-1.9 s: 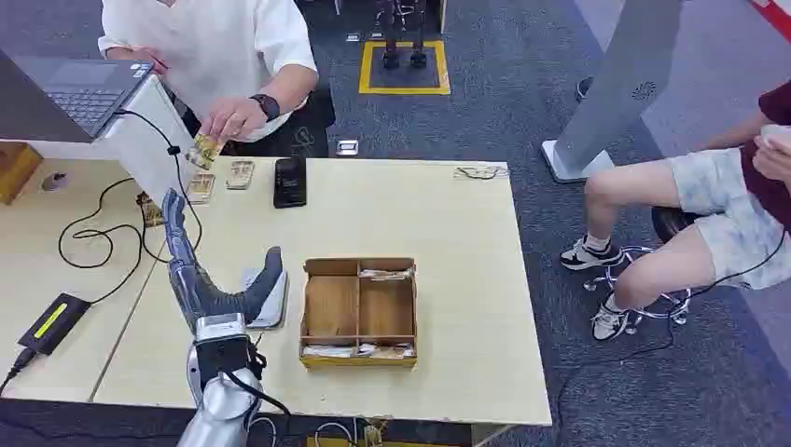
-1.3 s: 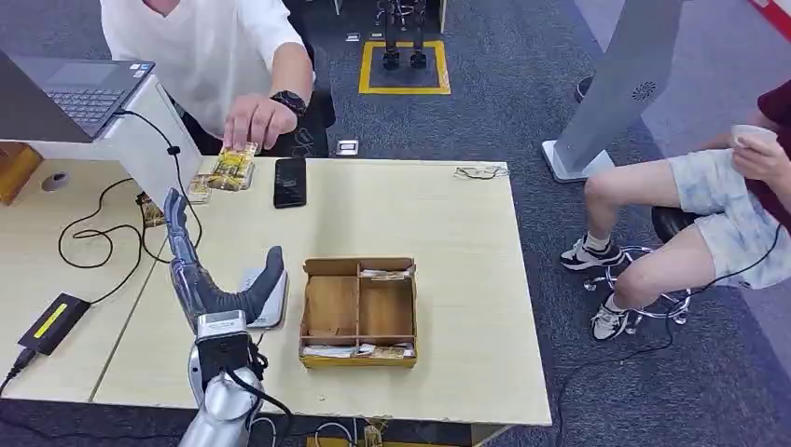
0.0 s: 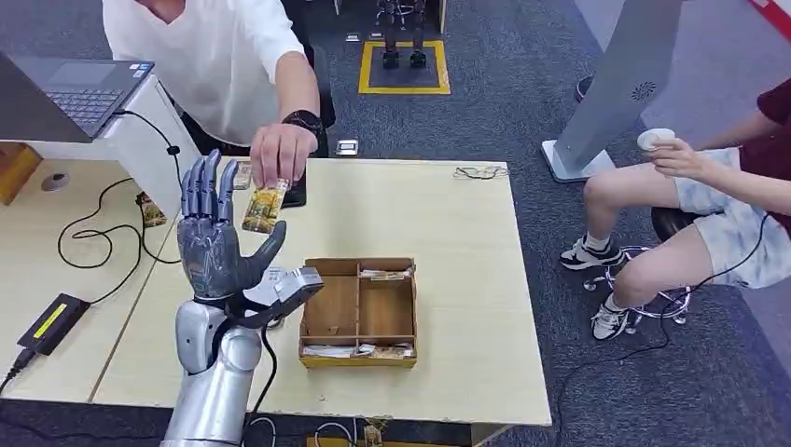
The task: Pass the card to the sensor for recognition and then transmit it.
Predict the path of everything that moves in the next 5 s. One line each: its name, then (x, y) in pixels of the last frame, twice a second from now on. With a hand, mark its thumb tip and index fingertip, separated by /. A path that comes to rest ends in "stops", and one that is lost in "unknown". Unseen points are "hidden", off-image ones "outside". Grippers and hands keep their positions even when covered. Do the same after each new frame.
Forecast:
yellow printed card: (265, 205) (261, 207) (256, 209) (249, 214) (242, 222) (240, 243) hidden hidden hidden hidden (267, 238)
pale gold printed card: hidden hidden (200, 188) (200, 188) (200, 188) (200, 187) (223, 184) (327, 239) (330, 310) (332, 353) (345, 356)
white handheld controller: (658, 142) (654, 141) (650, 150) (647, 174) (643, 197) (639, 219) (639, 226) (644, 224) (663, 187) (682, 145) (686, 102)
five-fingered robot hand: (282, 222)/(234, 162) (271, 225)/(244, 180) (263, 225)/(252, 195) (260, 222)/(253, 203) (254, 225)/(252, 215) (243, 251)/(239, 240) (255, 284)/(262, 273) (269, 288)/(270, 274) (278, 287)/(279, 273) (283, 283)/(283, 270) (266, 241)/(267, 231)
human hand, with wristwatch on the left: (258, 179)/(269, 188) (254, 181)/(266, 190) (248, 182)/(258, 192) (239, 182)/(245, 192) (226, 183)/(229, 193) (195, 180)/(200, 191) (221, 170)/(227, 183) (335, 223)/(342, 236) (329, 295)/(337, 319) (327, 303)/(333, 327) (344, 251)/(347, 265)
human hand, holding controller on the right: (666, 140)/(646, 144) (664, 140)/(644, 144) (661, 148)/(642, 153) (658, 169)/(639, 176) (654, 191)/(636, 199) (650, 212)/(635, 219) (648, 220)/(631, 227) (654, 217)/(635, 224) (672, 185)/(651, 192) (691, 144)/(669, 151) (698, 102)/(674, 109)

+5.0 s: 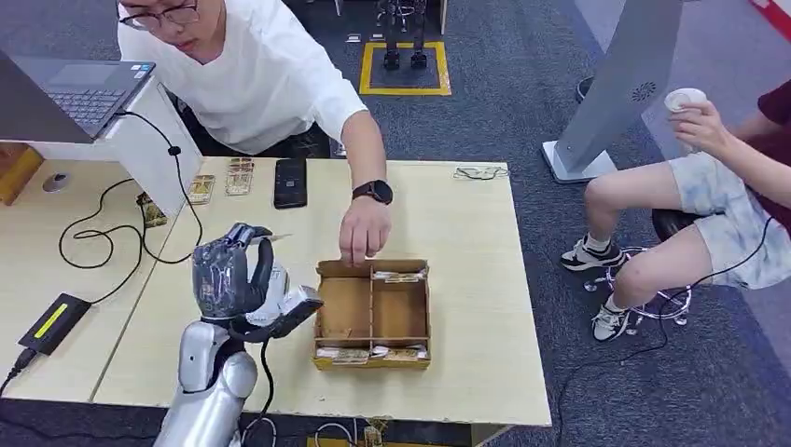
yellow printed card: (267, 238) (257, 177) (276, 166) hidden hidden hidden (239, 175) stops
gray card reader: (262, 298) (262, 298) (262, 298) (262, 298) (262, 298) (262, 298) (262, 298) (255, 308) (246, 321) (241, 329) (240, 329)
white handheld controller: (686, 102) (659, 89) (660, 88) (686, 91) (740, 113) (765, 129) (767, 133) (761, 133) (755, 131) (742, 135) (718, 144)
five-fingered robot hand: (266, 241)/(267, 231) (255, 182)/(256, 170) (276, 171)/(276, 159) (303, 186)/(282, 133) (310, 194)/(281, 126) (309, 237)/(260, 173) (324, 295)/(276, 237) (356, 341)/(325, 280) (392, 383)/(380, 319) (409, 402)/(415, 338) (401, 387)/(419, 327)
human hand, with wristwatch on the left: (344, 251)/(347, 265) (283, 144)/(289, 210) (288, 157)/(286, 179) (277, 156)/(275, 168) outside (224, 167)/(229, 183) (221, 182)/(220, 207) (254, 214)/(258, 234) (296, 249)/(309, 260) (307, 272)/(322, 280) (271, 276)/(279, 291)
human hand, holding controller on the right: (698, 102)/(674, 109) (670, 85)/(648, 94) (670, 84)/(648, 92) (693, 86)/(669, 98) (743, 111)/(722, 113) (772, 132)/(748, 129) (773, 134)/(750, 130) (768, 132)/(746, 128) (763, 131)/(741, 127) (751, 133)/(729, 131) (727, 141)/(706, 143)

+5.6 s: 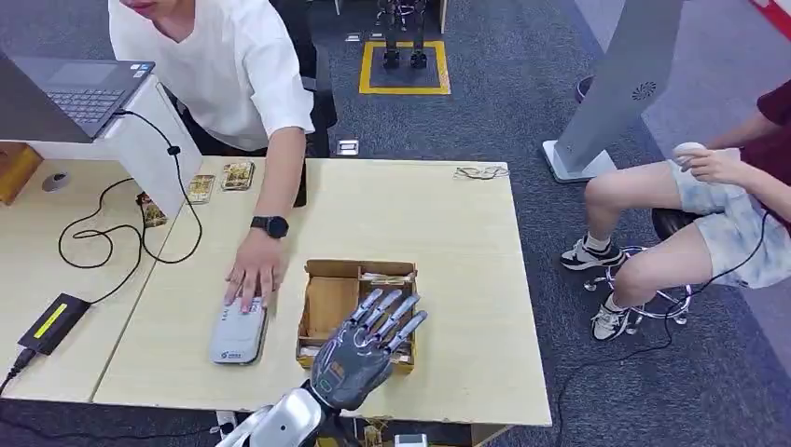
divided cardboard box: (357, 315) (357, 308) (357, 301) (356, 299) stops
gray card reader: (239, 330) (230, 327) (222, 325) stops
white handheld controller: (690, 156) (679, 163) (668, 171) (667, 177) (669, 181) (678, 182) (716, 165) (731, 155) (740, 146) (749, 137) (737, 135)
five-fingered robot hand: (391, 368)/(425, 315) (369, 350)/(395, 292) (348, 332)/(364, 270) (338, 321)/(355, 259) (332, 311)/(351, 252) (326, 304)/(346, 245) (323, 303)/(339, 244) (326, 317)/(339, 257) (330, 336)/(341, 274) (334, 354)/(342, 291) (353, 370)/(366, 306)
human hand, with wristwatch on the left: (229, 280)/(226, 305) (272, 258)/(277, 276) (316, 235)/(328, 247) (320, 232)/(334, 242) (315, 233)/(329, 243) (310, 235)/(325, 243) (309, 235)/(324, 244) (289, 244)/(304, 258) (264, 255)/(280, 275) (240, 267)/(256, 291) (251, 272)/(261, 284)
human hand, holding controller on the right: (700, 151)/(679, 157) (688, 159)/(666, 165) (676, 166)/(653, 174) (675, 171)/(652, 178) (677, 175)/(654, 181) (686, 175)/(663, 180) (722, 161)/(699, 161) (737, 152)/(714, 151) (747, 144)/(723, 143) (756, 136)/(733, 136) (746, 133)/(722, 133)

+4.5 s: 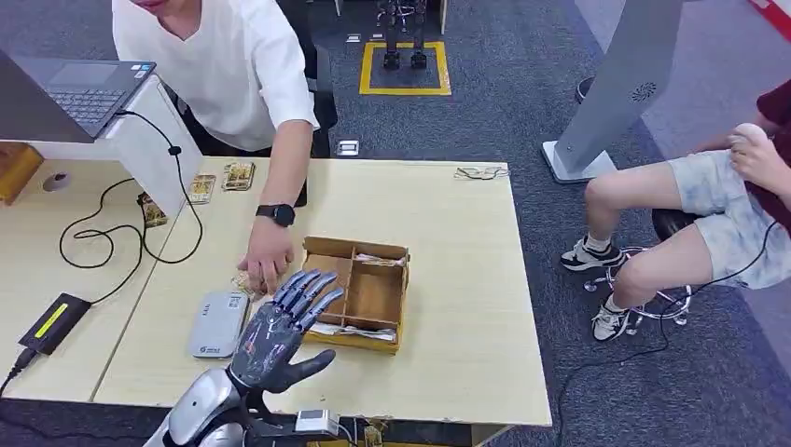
pale gold printed card: (252, 283) (256, 275) (300, 300) hidden hidden hidden hidden hidden hidden hidden hidden
white handheld controller: (749, 137) (737, 135) (734, 137) (730, 140) (719, 145) (705, 155) (690, 165) (686, 170) (688, 170) (692, 161) (702, 139)
five-fingered robot hand: (334, 354)/(342, 291) (353, 370)/(366, 306) (366, 364)/(382, 301) (366, 363)/(382, 300) (363, 356)/(377, 292) (356, 344)/(371, 285) (346, 335)/(370, 288) (340, 329)/(367, 287) (339, 327)/(363, 286) (337, 322)/(358, 285) (334, 312)/(348, 282)
human hand, with wristwatch on the left: (240, 267)/(256, 291) (251, 272)/(261, 284) (287, 296)/(304, 301) (293, 312)/(308, 325) (278, 228)/(293, 248) (306, 243)/(319, 250) (310, 243)/(336, 247) stops
human hand, holding controller on the right: (756, 136)/(733, 136) (746, 133)/(722, 133) (743, 137)/(719, 136) (739, 138)/(716, 137) (727, 144)/(704, 142) (713, 152)/(690, 154) (698, 159)/(675, 164) (695, 163)/(672, 169) (698, 164)/(674, 170) (703, 156)/(679, 162) (714, 135)/(690, 140)

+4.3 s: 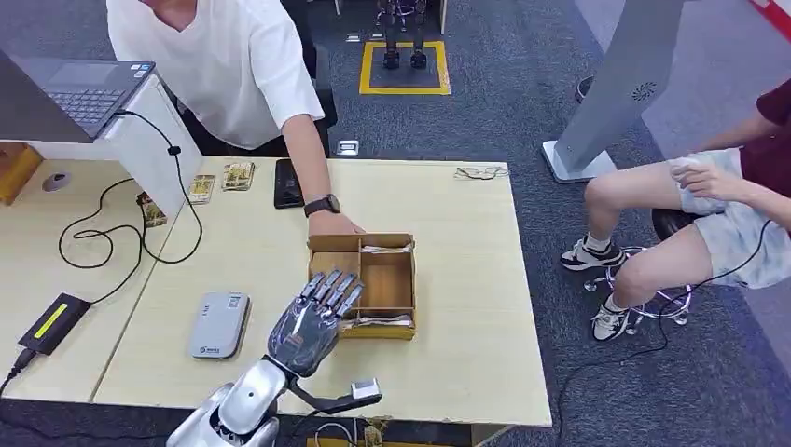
pale gold printed card: hidden hidden hidden hidden hidden (325, 196) hidden hidden (199, 186) hidden (201, 185)
white handheld controller: (688, 170) (698, 148) (708, 125) (718, 102) (690, 75) (672, 60) (669, 66) (683, 76) (701, 86) (720, 96) (750, 116)
five-fingered robot hand: (339, 326)/(362, 286) (335, 316)/(352, 284) (332, 305)/(342, 281) (329, 295)/(332, 278) (326, 219)/(329, 208) (328, 174)/(330, 156) (337, 172)/(338, 133) (333, 185)/(321, 123) (316, 197)/(289, 124) (302, 202)/(271, 132) (306, 224)/(270, 154)
human hand, with wristwatch on the left: (311, 243)/(344, 246) (311, 245)/(343, 247) (311, 247)/(342, 249) (311, 248)/(341, 251) (319, 209)/(335, 227) (325, 181)/(334, 204) (330, 170)/(342, 184) (263, 167)/(271, 178) (192, 175)/(195, 188) (193, 176)/(198, 193) (207, 168)/(214, 181)
human hand, holding controller on the right: (698, 164)/(675, 170) (709, 143)/(686, 149) (721, 122)/(696, 128) (732, 101)/(707, 106) (703, 72)/(678, 77) (684, 57)/(660, 61) (679, 63)/(655, 67) (693, 75)/(669, 78) (712, 88)/(687, 89) (733, 98)/(707, 98) (763, 116)/(737, 115)

